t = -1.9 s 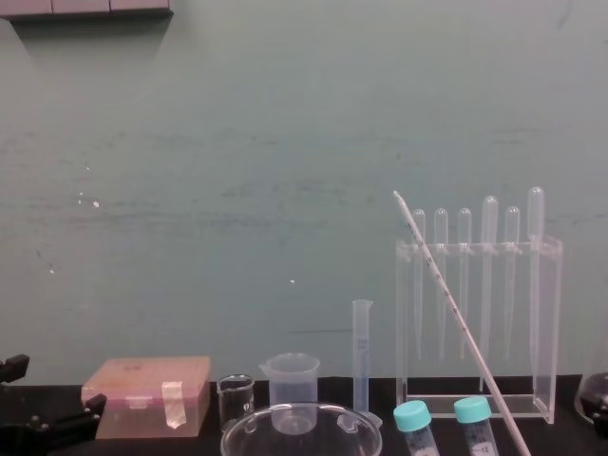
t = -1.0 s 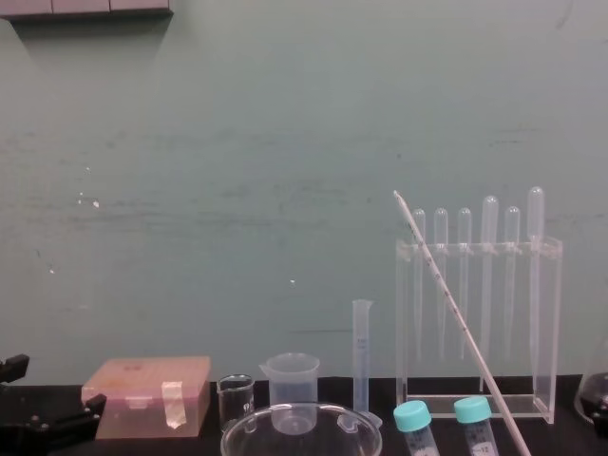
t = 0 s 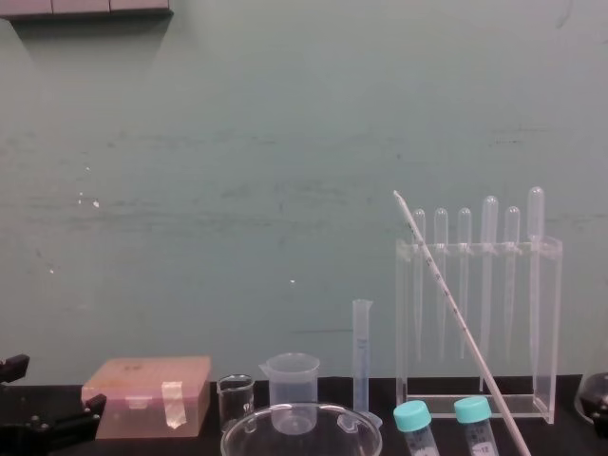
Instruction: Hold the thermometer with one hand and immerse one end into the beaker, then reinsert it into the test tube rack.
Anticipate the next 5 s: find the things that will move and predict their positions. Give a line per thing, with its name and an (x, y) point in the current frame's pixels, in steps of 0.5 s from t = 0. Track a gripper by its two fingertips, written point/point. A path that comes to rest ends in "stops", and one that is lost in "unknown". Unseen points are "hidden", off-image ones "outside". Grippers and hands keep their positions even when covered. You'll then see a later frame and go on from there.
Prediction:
glass thermometer with red bulb: (486, 374) (486, 374) (486, 374) (486, 374) (486, 374) (486, 373) (485, 369) (483, 365) (478, 336) (461, 210) (445, 84)
right black gripper: (597, 421)/(584, 400) (597, 378)/(577, 363) (509, 267)/(554, 251) (428, 271)/(477, 261) (392, 281)/(443, 268) (387, 279)/(436, 265) (396, 272)/(430, 262) (405, 265)/(424, 259) (412, 259)/(419, 256) outside outside

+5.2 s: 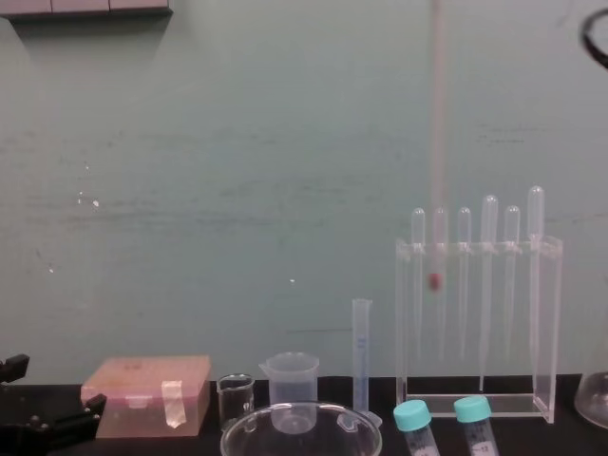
glass thermometer with red bulb: (438, 33) (303, 129) (278, 251) (289, 310) (291, 327) (286, 327) (283, 328) stops
right black gripper: outside (220, 46)/(230, 48) (230, 115)/(239, 117) (241, 180)/(249, 180) (243, 198)/(251, 196) (238, 199)/(246, 197) (235, 201)/(242, 199) stops

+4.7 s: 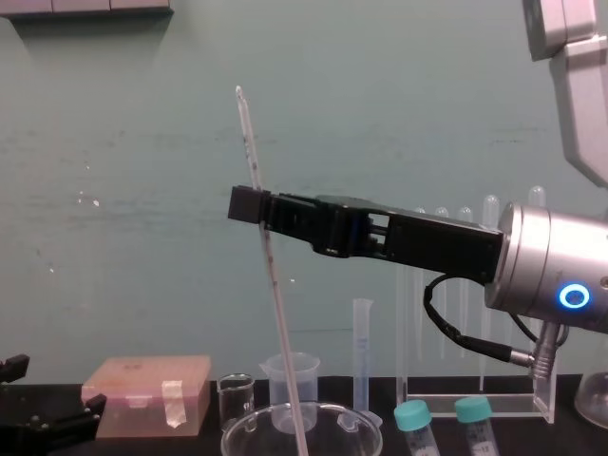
glass thermometer with red bulb: (282, 329) (281, 332) (279, 330) (278, 330) (278, 331) (279, 333) (279, 333) (279, 329) (281, 281) (350, 79) (464, 39)
right black gripper: (234, 202)/(241, 200) (232, 206)/(239, 204) (229, 206)/(237, 204) (227, 206)/(235, 204) (228, 207)/(236, 205) (230, 209)/(237, 207) (229, 209)/(237, 207) (229, 204)/(236, 202) (233, 150)/(241, 149) outside outside

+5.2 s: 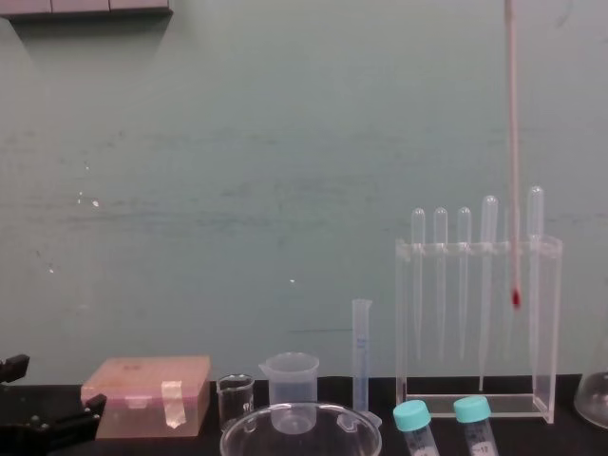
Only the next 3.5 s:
glass thermometer with red bulb: (511, 65) (516, 152) (521, 239) (523, 305) (520, 340) (510, 363) (492, 371) (485, 374)
right black gripper: outside outside outside (473, 190)/(479, 189) (464, 227)/(470, 225) (455, 249)/(465, 245) (447, 249)/(467, 243) (451, 218)/(485, 213)

